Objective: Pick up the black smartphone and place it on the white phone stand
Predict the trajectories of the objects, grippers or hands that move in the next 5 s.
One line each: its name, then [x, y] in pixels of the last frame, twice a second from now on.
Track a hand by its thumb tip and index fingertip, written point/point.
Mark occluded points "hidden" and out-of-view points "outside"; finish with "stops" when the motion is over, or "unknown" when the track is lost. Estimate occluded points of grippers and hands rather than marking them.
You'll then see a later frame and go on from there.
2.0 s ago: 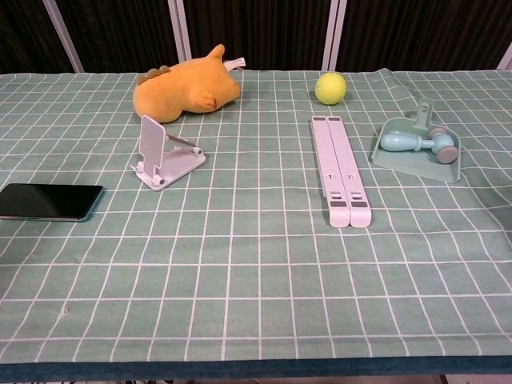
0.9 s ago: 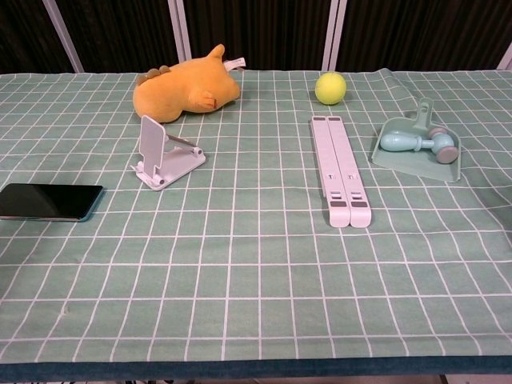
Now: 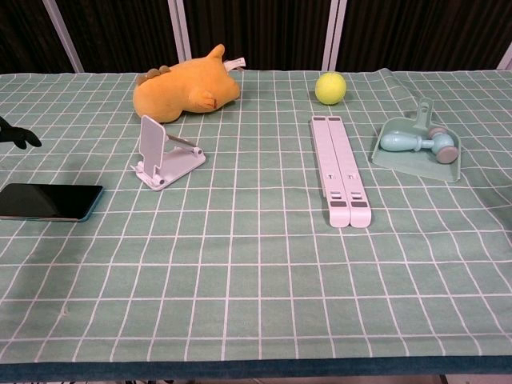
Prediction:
black smartphone: [46, 202] [46, 202] [46, 202] [46, 202] [46, 202] [46, 202] [46, 202] [45, 192] [50, 147] [69, 93] [103, 100]
five-fingered robot hand: [0, 192]/[39, 145] [2, 214]/[53, 163] [17, 217]/[62, 174] [27, 220]/[68, 181] [30, 221]/[69, 184] [31, 222]/[70, 184] [31, 223]/[69, 184] [33, 213]/[69, 172] [45, 170]/[66, 131] [70, 117]/[65, 84] [112, 118]/[94, 81]

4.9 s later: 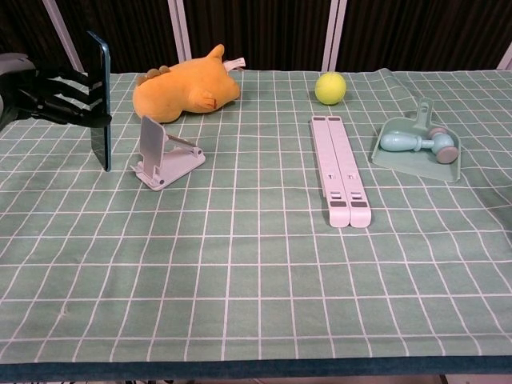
black smartphone: [100, 102] [113, 92] [130, 103] [140, 113] [141, 118] [142, 122] [145, 123] [141, 122] [142, 128] [148, 129] [150, 129]
five-fingered robot hand: [109, 120]/[93, 83] [125, 109]/[101, 74] [143, 120]/[118, 86] [151, 130]/[130, 95] [153, 136]/[130, 101] [153, 139]/[132, 104] [156, 141]/[134, 106] [153, 140]/[130, 104] [151, 146]/[133, 110] [150, 146]/[129, 102] [150, 135]/[121, 86]

